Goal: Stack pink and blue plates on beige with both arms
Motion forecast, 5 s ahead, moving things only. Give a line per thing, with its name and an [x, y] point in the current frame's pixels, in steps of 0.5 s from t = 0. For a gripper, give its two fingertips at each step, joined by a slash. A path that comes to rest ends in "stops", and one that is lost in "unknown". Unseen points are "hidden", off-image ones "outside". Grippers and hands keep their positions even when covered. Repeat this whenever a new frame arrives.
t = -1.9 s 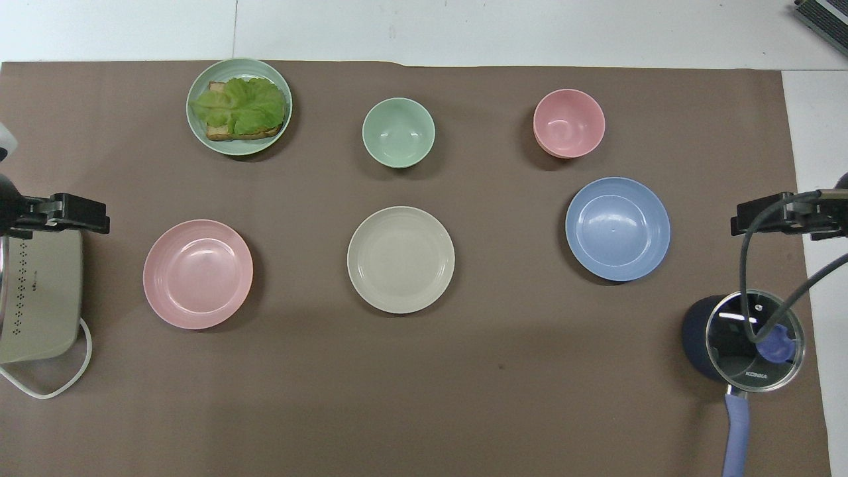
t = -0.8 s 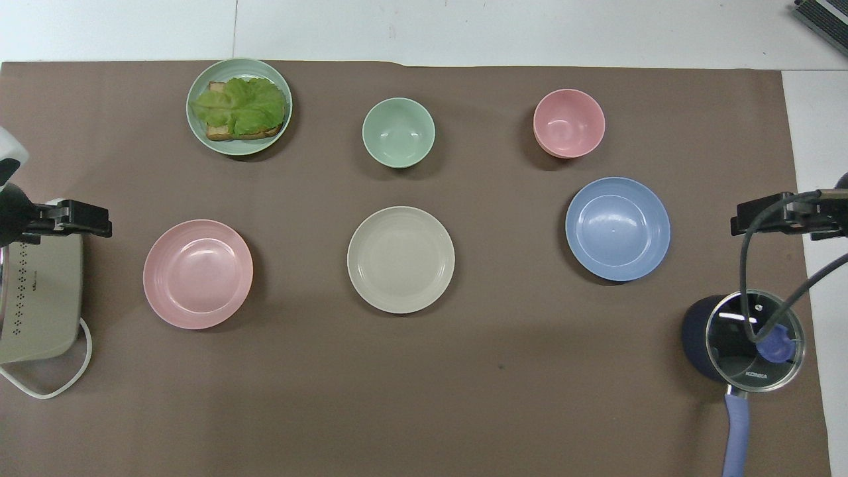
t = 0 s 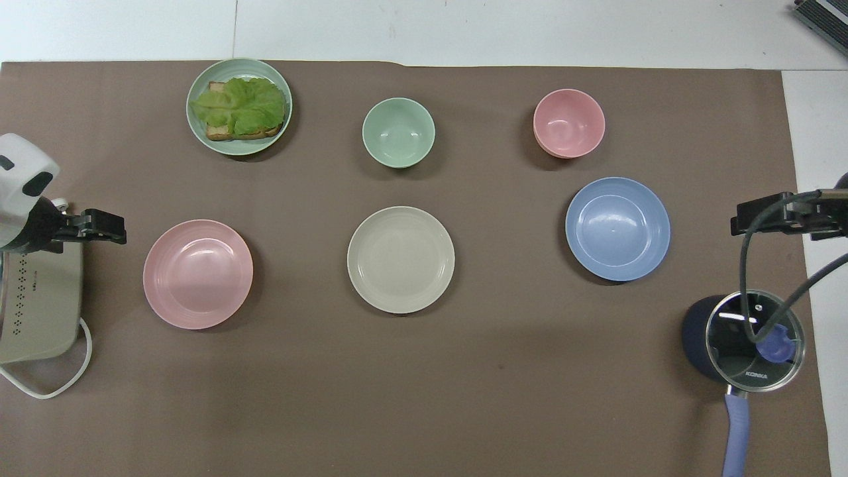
pink plate: [197, 274] [197, 274] [197, 274] [203, 273] [205, 274] [211, 261] [344, 255] [373, 260] [398, 262] stops
robot's left gripper: [146, 257]/[91, 266] [174, 276]/[125, 288] [171, 290]/[140, 298] [157, 291]/[151, 293] [145, 282]/[142, 283] [189, 272]/[186, 273] [291, 268]/[289, 269] [340, 273]/[337, 274] [352, 275]/[345, 277] [348, 247]/[305, 262] [223, 203]/[167, 213]
robot's right gripper: [814, 230]/[738, 226] [814, 230]/[738, 226] [814, 230]/[738, 226] [814, 230]/[738, 226] [814, 230]/[738, 226] [814, 230]/[738, 226] [815, 228]/[740, 225] [815, 229]/[740, 226] [813, 229]/[739, 226] [810, 220]/[737, 218] [779, 201]/[717, 203]

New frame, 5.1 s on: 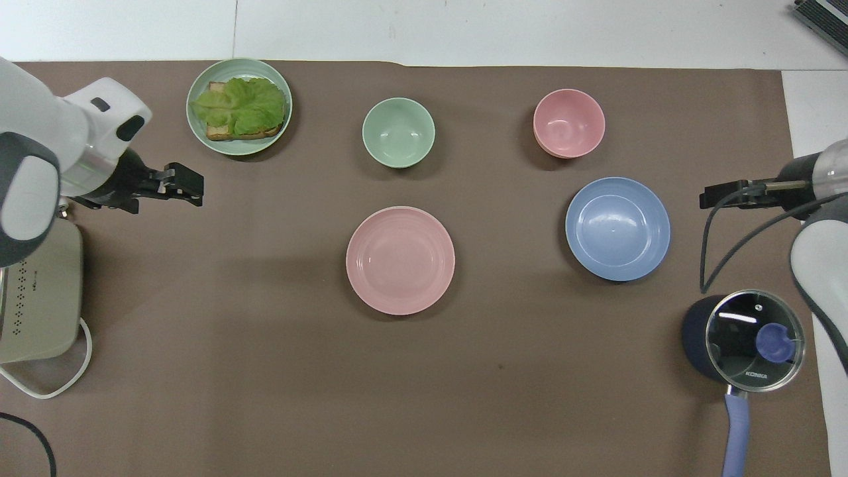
blue plate: [617, 229] [617, 229] [617, 229] [617, 229] [617, 229] [611, 227] [572, 229] [466, 239] [411, 256] [401, 256] [401, 255]
robot's left gripper: [199, 198]/[140, 206] [129, 195]/[58, 198] stops
robot's right gripper: [762, 200]/[704, 201] [711, 201]/[662, 202] [696, 220]/[654, 220] [682, 227]/[652, 227] [670, 225]/[667, 225] [664, 223]/[662, 223] [587, 225]/[585, 225] [496, 245]/[493, 245] [461, 266]/[459, 266] stops

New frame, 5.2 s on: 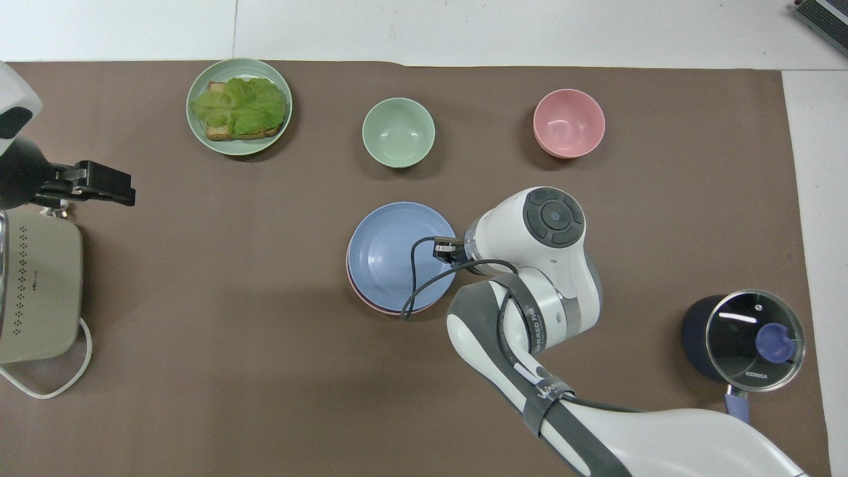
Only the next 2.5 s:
robot's right gripper: [459, 264]/[456, 263] [474, 253]/[441, 246] [597, 223]/[544, 209] [727, 223]/[663, 208] [811, 221]/[733, 211] [795, 219]/[718, 212]

